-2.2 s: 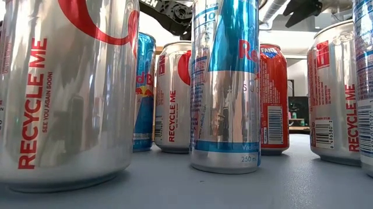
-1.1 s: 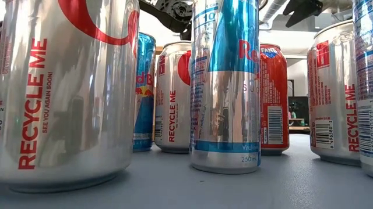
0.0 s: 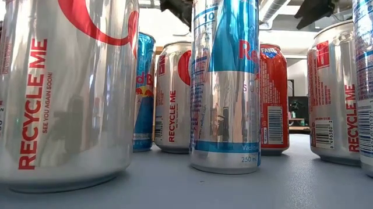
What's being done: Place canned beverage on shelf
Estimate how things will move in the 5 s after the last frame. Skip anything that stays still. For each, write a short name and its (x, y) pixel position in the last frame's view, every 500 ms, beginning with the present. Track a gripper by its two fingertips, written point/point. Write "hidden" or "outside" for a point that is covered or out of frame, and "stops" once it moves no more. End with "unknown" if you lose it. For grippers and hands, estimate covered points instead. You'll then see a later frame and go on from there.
robot's left gripper: (220, 43)/(218, 37) (206, 50)/(205, 46) (205, 44)/(205, 38) (208, 23)/(208, 16) (169, 2)/outside (178, 33)/(180, 28) (192, 64)/(193, 61) (191, 72)/(192, 70) (190, 79)/(192, 78) stops
robot's right gripper: (296, 22)/(297, 31) (294, 37)/(295, 44) (290, 33)/(291, 42) (287, 33)/(289, 40) (281, 28)/(284, 36) (281, 27)/(284, 36) (280, 30)/(283, 38) stops

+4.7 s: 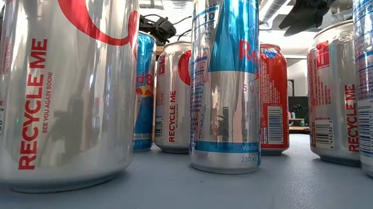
robot's left gripper: (190, 81)/(192, 80) (191, 80)/(193, 78) (191, 80)/(192, 78) (191, 80)/(192, 78) (190, 84)/(192, 84) (189, 84)/(192, 83) stops

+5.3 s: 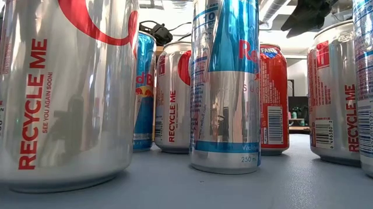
robot's left gripper: (188, 86)/(190, 85) (189, 89)/(191, 88) (188, 89)/(190, 88) (187, 89)/(190, 88) (187, 88)/(190, 87) (188, 82)/(192, 81) (191, 70)/(195, 66) outside outside outside outside
robot's right gripper: (282, 33)/(285, 40) (282, 33)/(285, 40) (282, 33)/(285, 40) (282, 33)/(285, 40) (282, 33)/(285, 40) (282, 33)/(285, 40) (270, 37)/(274, 42) (224, 72)/(230, 75) (200, 91)/(207, 94) (188, 92)/(196, 96) (188, 88)/(196, 92)

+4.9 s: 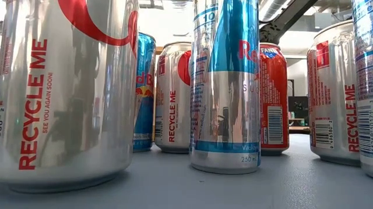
robot's right gripper: (187, 91)/(195, 95) (192, 89)/(202, 91) (190, 86)/(200, 88) (190, 83)/(200, 84) (199, 73)/(203, 70) (197, 73)/(198, 71) (189, 67)/(189, 67) (183, 74)/(183, 74) (187, 80)/(187, 80) (188, 80)/(188, 80) (185, 72)/(185, 72)

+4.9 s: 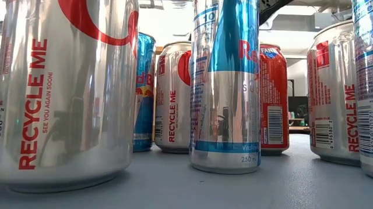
robot's left gripper: outside (175, 35)/(174, 28) (189, 67)/(195, 74) (182, 76)/(190, 86) (177, 79)/(184, 89) (176, 79)/(182, 90) (167, 45)/(167, 47) outside outside outside outside
robot's right gripper: (185, 78)/(185, 78) (206, 44)/(206, 44) (223, 38)/(223, 38) (222, 42)/(222, 42) (223, 42)/(223, 42) (225, 45)/(225, 45) (234, 47)/(234, 47) (227, 35)/(227, 35) outside outside outside

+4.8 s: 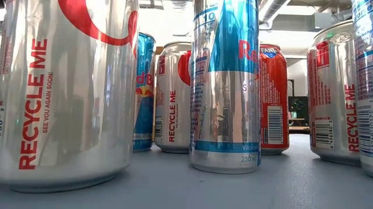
robot's right gripper: outside outside outside outside outside outside outside outside outside outside (201, 11)/(214, 13)

